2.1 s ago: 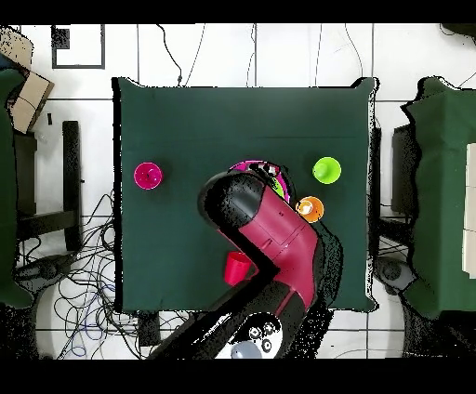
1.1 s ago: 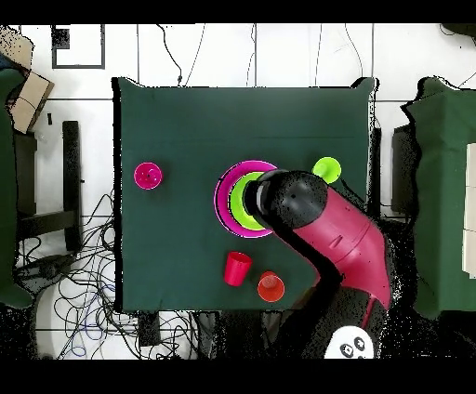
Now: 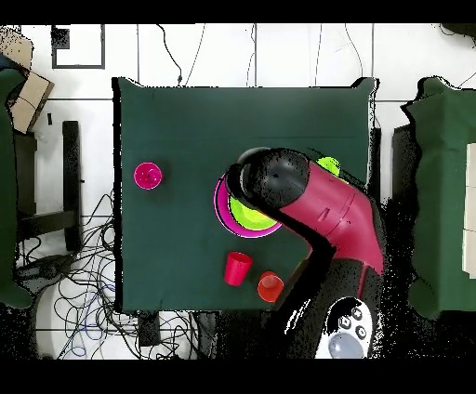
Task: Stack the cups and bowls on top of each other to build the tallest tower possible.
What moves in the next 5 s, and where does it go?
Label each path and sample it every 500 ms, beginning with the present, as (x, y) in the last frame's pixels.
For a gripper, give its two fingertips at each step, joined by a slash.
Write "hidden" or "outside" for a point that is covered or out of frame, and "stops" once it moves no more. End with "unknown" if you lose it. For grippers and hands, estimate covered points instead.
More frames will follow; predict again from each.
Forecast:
gripper: (274, 169)/(276, 187) (273, 158)/(276, 176) (274, 149)/(277, 167) (274, 140)/(277, 158) (284, 137)/(287, 155) (293, 138)/(296, 156) (297, 139)/(300, 156) (302, 139)/(305, 157) (319, 133)/(322, 151) (326, 127)/(329, 143) (319, 124)/(323, 140)

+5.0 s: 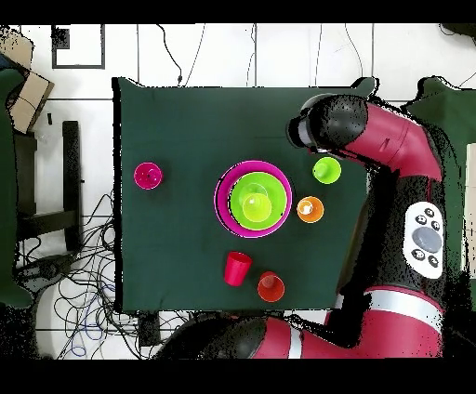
gripper: (319, 124)/(323, 140) (317, 124)/(321, 140) (316, 124)/(320, 140) (314, 120)/(318, 136) (315, 124)/(320, 139) (321, 128)/(325, 143) (321, 128)/(326, 143) (316, 131)/(321, 145) (314, 132)/(319, 146) (311, 137)/(316, 150) (311, 142)/(316, 156)

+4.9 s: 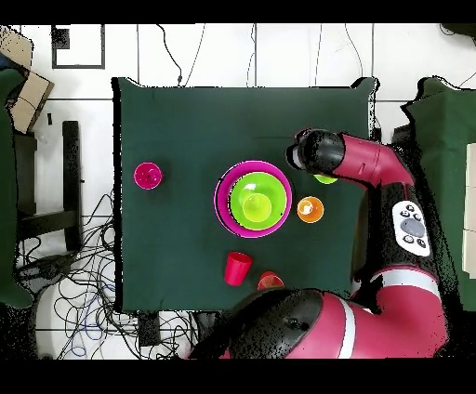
gripper: (311, 142)/(316, 155) (313, 145)/(319, 159) (319, 148)/(324, 161) (324, 151)/(329, 164) (322, 149)/(327, 162) (319, 148)/(325, 161) (316, 146)/(322, 159) (315, 143)/(321, 156) (315, 143)/(320, 156) (314, 144)/(320, 157) (318, 145)/(324, 158)

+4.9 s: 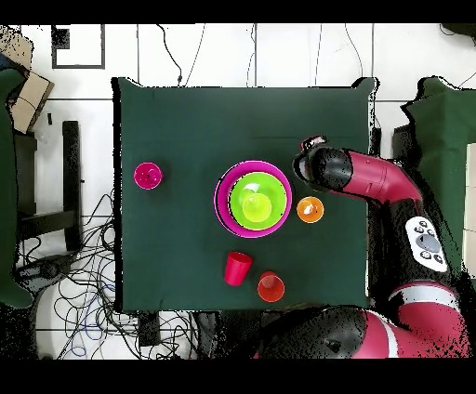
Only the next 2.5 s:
gripper: (316, 145)/(321, 158) (318, 145)/(323, 158) (317, 146)/(322, 159) (317, 150)/(322, 163) (317, 156)/(322, 169) (315, 159)/(320, 172)

